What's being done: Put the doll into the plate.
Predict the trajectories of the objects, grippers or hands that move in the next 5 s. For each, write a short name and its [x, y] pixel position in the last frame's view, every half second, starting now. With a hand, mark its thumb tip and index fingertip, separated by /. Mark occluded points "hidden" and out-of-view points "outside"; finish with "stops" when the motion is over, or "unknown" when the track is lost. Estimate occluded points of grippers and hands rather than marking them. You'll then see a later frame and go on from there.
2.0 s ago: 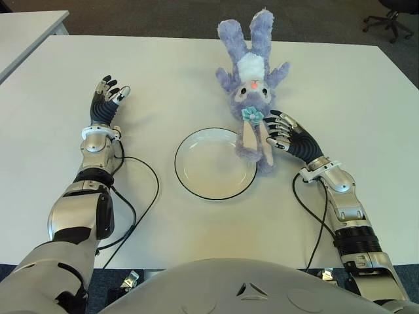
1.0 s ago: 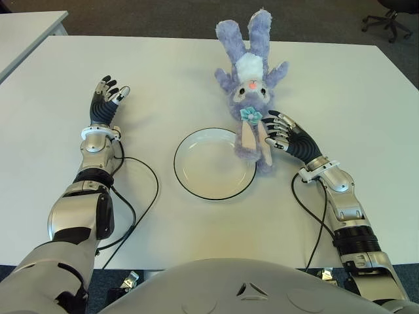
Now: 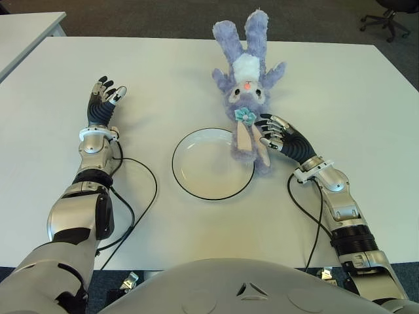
right robot hand: [261, 139]/[261, 116] [263, 136]/[255, 125] [261, 135]/[253, 129] [260, 137]/[251, 130] [260, 138]/[250, 131] [259, 138]/[250, 132] [260, 136]/[251, 133] [261, 136]/[251, 133] [262, 135]/[252, 133] [264, 134]/[253, 133] [267, 133]/[256, 132]

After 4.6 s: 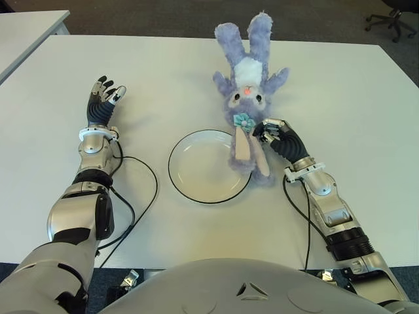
purple plush bunny doll: [249, 96] [248, 95] [247, 95] [246, 94] [246, 94] [246, 94] [245, 94] [245, 94] [247, 94] [241, 94] [234, 93]
right robot hand: [264, 133]/[253, 133] [267, 132]/[256, 132] [270, 132]/[259, 131] [274, 129]/[263, 129] [277, 128]/[266, 127] [284, 126]/[273, 125] [292, 124]/[281, 122] [290, 125]/[280, 109] [270, 133]/[270, 112] [258, 146]/[260, 120] [251, 151]/[252, 123]

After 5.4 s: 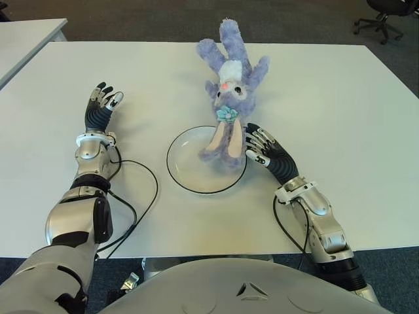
purple plush bunny doll: [232, 92] [230, 92] [231, 92] [231, 92] [231, 92] [231, 91] [230, 90] [229, 90] [227, 90] [226, 89] [223, 88]
right robot hand: [246, 152]/[247, 124] [244, 152]/[245, 124] [246, 149]/[247, 123] [246, 147]/[249, 123] [247, 148]/[249, 124] [248, 146]/[252, 121] [250, 145]/[254, 119] [251, 142]/[255, 116] [251, 139]/[256, 114] [252, 135]/[257, 112] [253, 130]/[258, 107]

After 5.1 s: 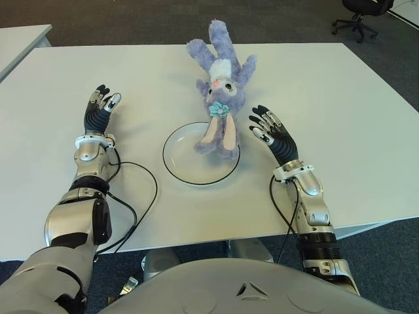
purple plush bunny doll: [223, 88] [221, 87] [220, 87] [219, 86] [216, 84] [214, 84] [214, 84] [214, 84] [213, 84] stops
white plate with dark rim: [201, 153] [200, 151] [200, 150] [199, 149] [197, 148] [196, 148] stops
right robot hand: [253, 129]/[258, 106] [253, 127]/[258, 102] [252, 125]/[257, 100] [250, 124]/[255, 99] [249, 122]/[254, 95] [247, 121]/[253, 95] [247, 121]/[253, 95] [247, 121]/[253, 95] [247, 120]/[252, 95] [246, 118]/[251, 94] [246, 113]/[250, 92]

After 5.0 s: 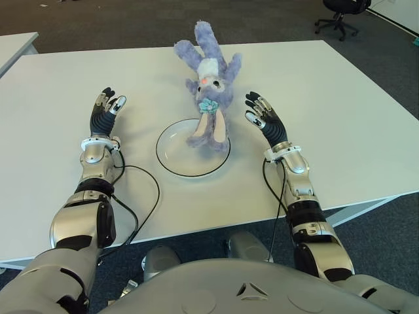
white plate with dark rim: [193, 147] [191, 152] [187, 157] stops
right robot hand: [246, 113]/[250, 92] [243, 106]/[247, 85] [238, 102]/[244, 81] [238, 102]/[244, 81] [238, 102]/[244, 81] [238, 102]/[244, 81] [236, 102]/[240, 82] [233, 103]/[238, 83] [230, 104]/[233, 83] [226, 103]/[229, 83] [225, 103]/[228, 82]

